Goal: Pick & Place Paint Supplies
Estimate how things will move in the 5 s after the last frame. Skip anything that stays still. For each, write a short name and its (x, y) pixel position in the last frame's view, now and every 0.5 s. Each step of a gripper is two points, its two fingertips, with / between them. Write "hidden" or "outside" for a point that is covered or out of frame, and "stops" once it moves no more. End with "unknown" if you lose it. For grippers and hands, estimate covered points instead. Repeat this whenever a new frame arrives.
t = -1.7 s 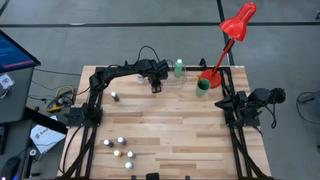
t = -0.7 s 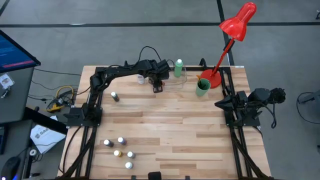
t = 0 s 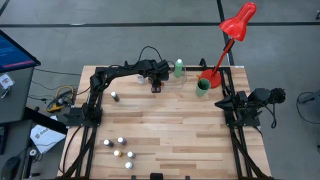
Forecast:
robot's left gripper: (159, 80)/(159, 84) (160, 80)/(160, 84) (161, 80)/(161, 84) (161, 80)/(160, 84) (163, 82)/(162, 85) (162, 83)/(161, 87) (163, 83)/(161, 87) (162, 78)/(161, 82) (148, 59)/(150, 64) (106, 62)/(111, 64) (113, 93)/(117, 95)

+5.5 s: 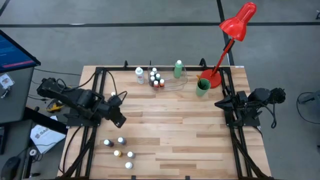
small purple paint bottle: (122, 141) (122, 141) hidden hidden hidden hidden (131, 137) (147, 108) (160, 81) (166, 74) (164, 77)
robot's left gripper: (119, 115)/(123, 118) (119, 129)/(121, 133) (120, 133)/(123, 143) (118, 134)/(121, 145) (119, 136)/(121, 143) (121, 136)/(122, 139) (127, 131)/(128, 134) (143, 103)/(144, 104) (157, 75)/(158, 77) (163, 71)/(165, 72) (162, 73)/(164, 75)

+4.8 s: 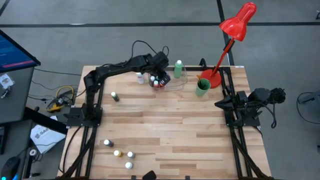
robot's left gripper: (163, 73)/(164, 74) (162, 73)/(164, 75) (162, 75)/(164, 77) (161, 77)/(162, 79) (160, 78)/(162, 80) (160, 77)/(162, 80) (160, 77)/(163, 80) (160, 71)/(162, 75) (127, 81)/(131, 87) (110, 113)/(112, 119) (107, 130)/(108, 138)

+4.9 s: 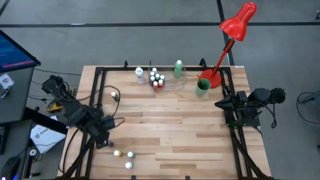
small dark blue paint bottle: (109, 143) (109, 143) (109, 143) (109, 143) (111, 143) (122, 128) (140, 100) (157, 76) (163, 70) (162, 73) (161, 75)
robot's left gripper: (107, 129)/(109, 136) (103, 139)/(104, 149) (105, 137)/(106, 147) (106, 139)/(107, 146) (109, 140)/(110, 143) (120, 126)/(121, 129) (136, 98)/(138, 99) (155, 69)/(157, 70) (159, 66)/(161, 68) (160, 71)/(162, 73) (160, 71)/(162, 72)

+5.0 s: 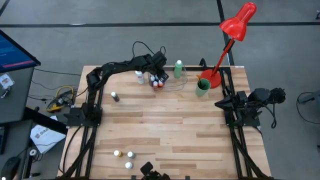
robot's left gripper: (160, 71)/(162, 72) (160, 72)/(162, 74) (160, 71)/(162, 74) (160, 71)/(163, 74) (154, 61)/(157, 65) (132, 61)/(138, 67) (135, 65)/(139, 71) (136, 68)/(141, 74) (139, 69)/(141, 72) (139, 69)/(141, 71) (139, 68)/(140, 69)

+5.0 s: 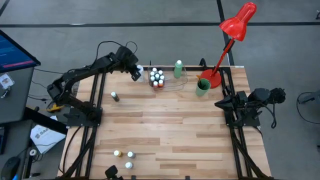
large white paint bottle: (139, 74) (142, 69) (150, 64) (165, 65) (170, 68) stops
robot's left gripper: (139, 68)/(140, 69) (136, 64)/(137, 65) (143, 54)/(144, 56) (167, 55)/(168, 56) (171, 61)/(172, 63) (172, 64)/(173, 65) (170, 64)/(172, 66) (170, 62)/(172, 65) (160, 61)/(164, 68) (119, 75)/(125, 79) (112, 88)/(119, 91)

